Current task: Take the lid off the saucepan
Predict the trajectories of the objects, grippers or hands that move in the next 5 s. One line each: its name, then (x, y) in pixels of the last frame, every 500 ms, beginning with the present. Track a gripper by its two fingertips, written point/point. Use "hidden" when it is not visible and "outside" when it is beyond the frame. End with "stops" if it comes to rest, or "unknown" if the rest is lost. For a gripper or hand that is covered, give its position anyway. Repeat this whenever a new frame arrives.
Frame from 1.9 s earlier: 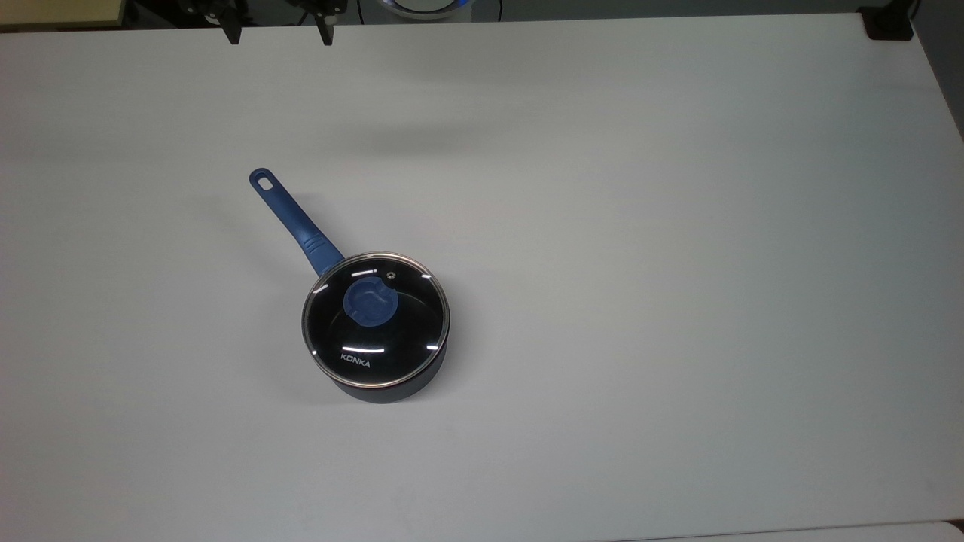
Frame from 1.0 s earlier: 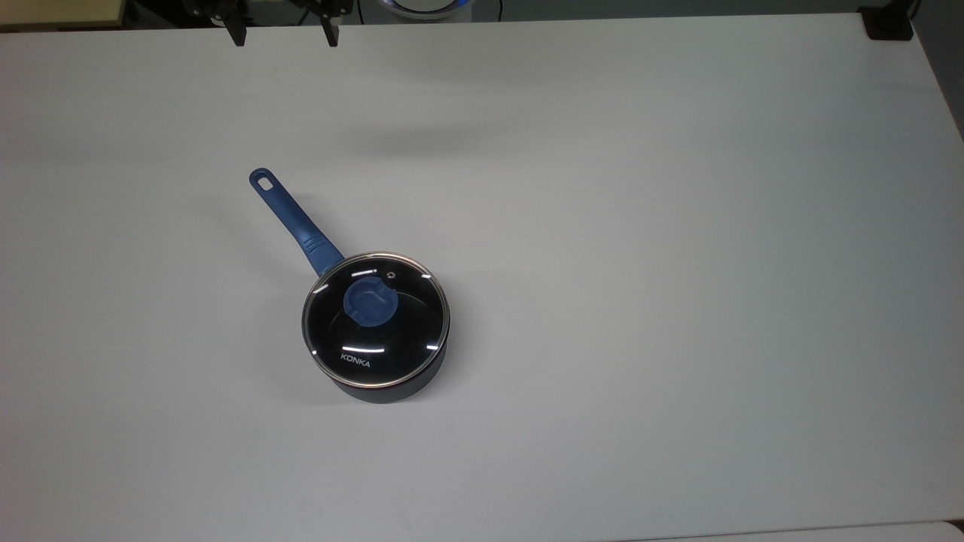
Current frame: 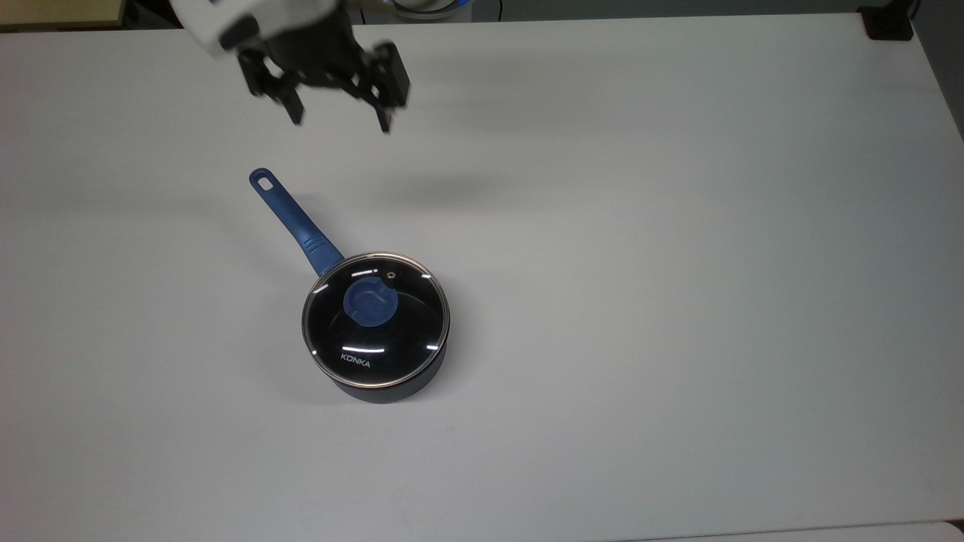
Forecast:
gripper: (303, 119)/(382, 126) (353, 218)/(423, 243) (353, 252)/(421, 278) (370, 277)/(434, 307) (364, 287)/(427, 320) (356, 288)/(420, 321) (355, 294)/(419, 327) (347, 297)/(412, 330) (349, 303)/(404, 331) (353, 307)/(398, 330) (351, 307)/(396, 331)

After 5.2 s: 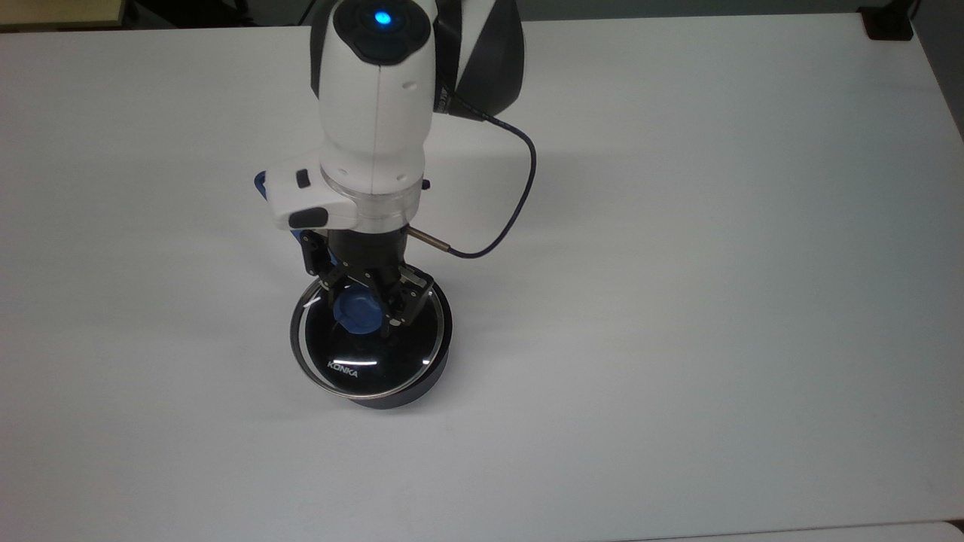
glass lid with blue knob: (367, 328) (360, 314) (382, 266) (425, 218) (470, 178) (499, 163) (508, 166) (512, 174) (518, 181) stops
gripper: (341, 306)/(386, 330) (331, 288)/(379, 313) (350, 240)/(399, 263) (399, 194)/(448, 209) (453, 154)/(501, 163) (476, 151)/(521, 158) (493, 156)/(536, 161) (494, 162)/(537, 167) (498, 168)/(542, 173) (490, 166)/(552, 173) (442, 124)/(511, 133)

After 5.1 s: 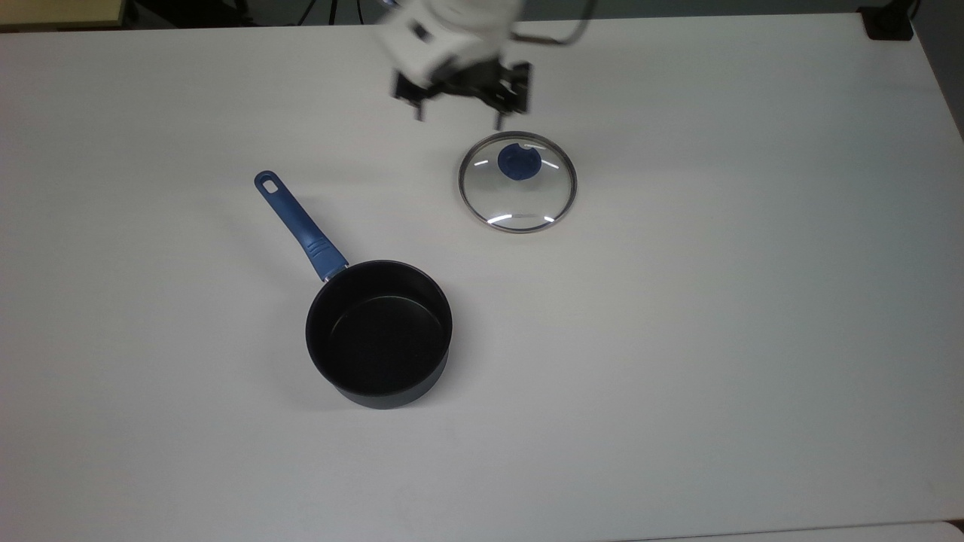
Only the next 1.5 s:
gripper: (425, 116)/(496, 124) (324, 82)/(405, 89) (316, 66)/(396, 74) unknown

